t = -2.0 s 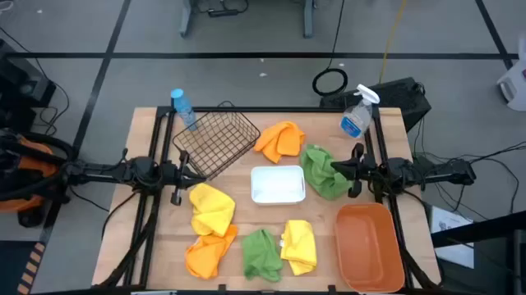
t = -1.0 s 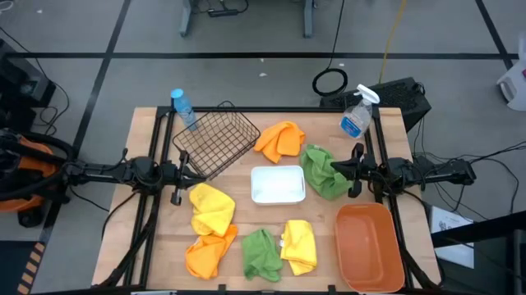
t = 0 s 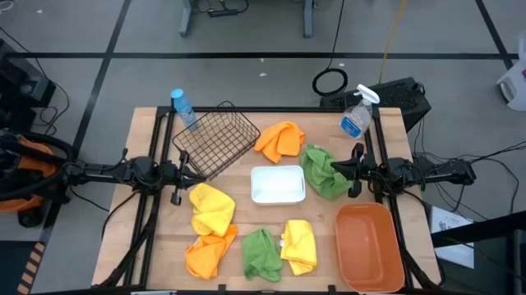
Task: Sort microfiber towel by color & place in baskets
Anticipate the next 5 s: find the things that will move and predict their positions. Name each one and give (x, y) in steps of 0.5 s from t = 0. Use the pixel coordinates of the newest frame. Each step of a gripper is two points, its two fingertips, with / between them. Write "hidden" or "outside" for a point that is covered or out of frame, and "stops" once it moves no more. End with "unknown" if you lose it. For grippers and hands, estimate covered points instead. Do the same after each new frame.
robot's left gripper: (206, 180)/(206, 182) (206, 180)/(206, 182) (206, 180)/(206, 182) (206, 180)/(206, 182) (205, 178)/(205, 180) (203, 175)/(203, 175) (195, 167)/(195, 167) (198, 158)/(198, 158) (211, 154)/(211, 154) (221, 159)/(221, 160) (222, 158)/(222, 159)
robot's right gripper: (330, 164)/(330, 164) (330, 164)/(330, 164) (330, 164)/(330, 164) (330, 164)/(330, 164) (330, 164)/(330, 164) (330, 164)/(330, 164) (330, 164)/(330, 164) (330, 164)/(330, 164) (330, 165)/(330, 165) (334, 163)/(334, 163) (350, 148)/(350, 148)

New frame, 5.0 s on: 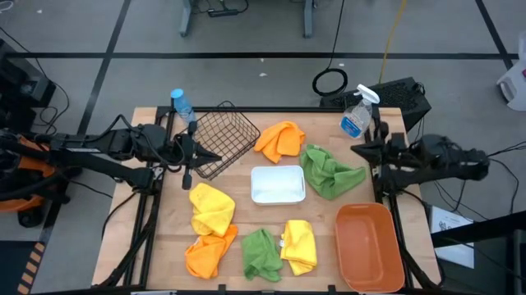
yellow microfiber towel: (212, 210) (212, 210) (212, 210) (212, 210) (212, 210) (212, 210) (212, 209) (214, 208) (220, 209) (227, 209) (236, 203)
robot's left gripper: (222, 158)/(222, 159) (224, 158)/(223, 159) (225, 172)/(224, 172) (219, 195)/(219, 196) (217, 216)/(217, 222) (208, 209)/(213, 221) (203, 208)/(212, 221) (205, 208)/(214, 219) (215, 214)/(216, 215) (226, 216)/(226, 217) (239, 215)/(239, 216)
robot's right gripper: (350, 148)/(350, 148) (337, 147)/(337, 147) (322, 159)/(322, 159) (314, 164)/(314, 164) (311, 174)/(311, 174) (311, 183)/(311, 183) (312, 189)/(312, 189) (314, 195)/(314, 195) (314, 195)/(314, 195) (307, 198)/(307, 198) (287, 208)/(287, 208)

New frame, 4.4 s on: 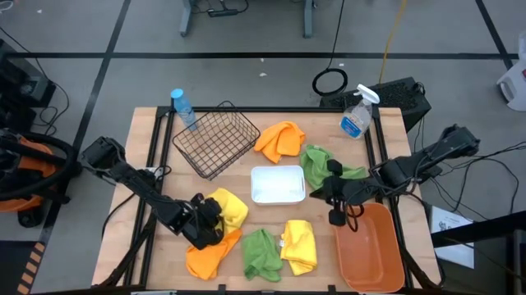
yellow microfiber towel: (225, 211) (234, 205) (243, 199) (252, 201) (259, 214) (262, 218) (263, 220) (263, 220) (265, 225) (275, 220) (297, 214)
robot's left gripper: (223, 216)/(223, 217) (237, 216)/(237, 217) (242, 205)/(242, 206) (247, 207)/(247, 209) (253, 222)/(253, 223) (260, 224)/(260, 225) (262, 220)/(262, 221) (262, 220)/(262, 221) (260, 216)/(260, 231) (247, 199)/(252, 218) (244, 196)/(249, 214)
robot's right gripper: (309, 196)/(309, 196) (291, 207)/(291, 207) (276, 212)/(276, 206) (275, 224)/(277, 198) (271, 228)/(271, 202) (263, 235)/(262, 208) (264, 248)/(259, 219) (261, 239)/(259, 221) (262, 232)/(262, 230) (276, 223)/(276, 220) (299, 217)/(299, 214)

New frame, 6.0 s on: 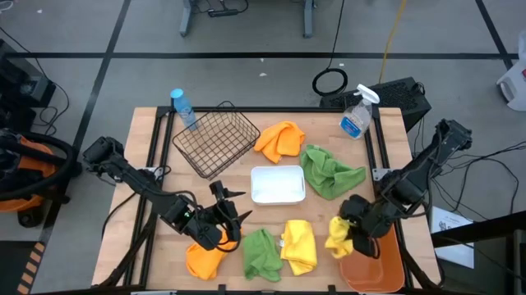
yellow microfiber towel: (340, 237) (353, 240) (360, 246) (361, 250) (360, 249) (360, 248) (360, 247) stops
robot's left gripper: (246, 193)/(252, 211) (246, 193)/(252, 210) (246, 194)/(252, 212) (248, 196)/(253, 214) (250, 200)/(254, 218) (250, 201)/(255, 219) (251, 202)/(255, 221) stops
robot's right gripper: (343, 238)/(342, 236) (357, 244)/(357, 241) (362, 247)/(362, 244) (362, 256)/(362, 252) (359, 255)/(359, 248) (360, 257)/(362, 245) (361, 256)/(365, 240) (368, 260)/(371, 241) (370, 258)/(373, 239) (365, 248)/(367, 228) (365, 249)/(368, 230)

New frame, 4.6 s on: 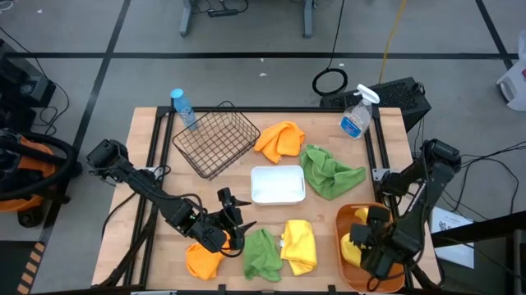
robot's left gripper: (252, 203)/(256, 222) (252, 205)/(256, 223) (252, 206)/(256, 225) (252, 206)/(256, 225) (255, 207)/(259, 226) (267, 225)/(266, 245) (271, 235)/(269, 255) stops
robot's right gripper: (364, 247)/(367, 228) (367, 249)/(370, 230) (366, 247)/(368, 227) (357, 241)/(357, 239) (359, 240)/(359, 240) (350, 254)/(351, 247) (317, 273)/(317, 254) (309, 278)/(308, 254) (305, 280)/(304, 256) (305, 276)/(304, 256) (304, 267)/(304, 263)

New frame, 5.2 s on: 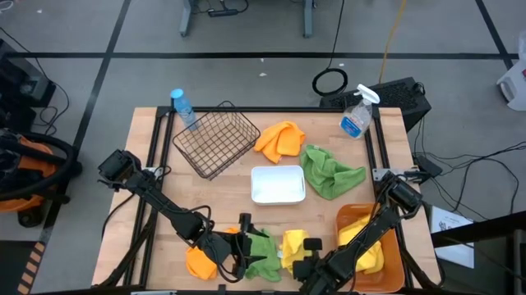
yellow microfiber towel with tag: (297, 252) (295, 255) (294, 251) (310, 250) (331, 262) (354, 253) (358, 243) stops
robot's left gripper: (269, 238)/(266, 257) (271, 246)/(267, 267) (278, 254)/(272, 275) (281, 239)/(279, 264) stops
robot's right gripper: (304, 269)/(304, 268) (304, 268)/(304, 267) (303, 261)/(303, 260) (321, 255)/(321, 254) (347, 274)/(347, 272) (369, 264)/(369, 263) (370, 248)/(371, 247) (359, 245)/(360, 244) (370, 242)/(370, 240) (373, 263)/(376, 252) (371, 253)/(374, 240)

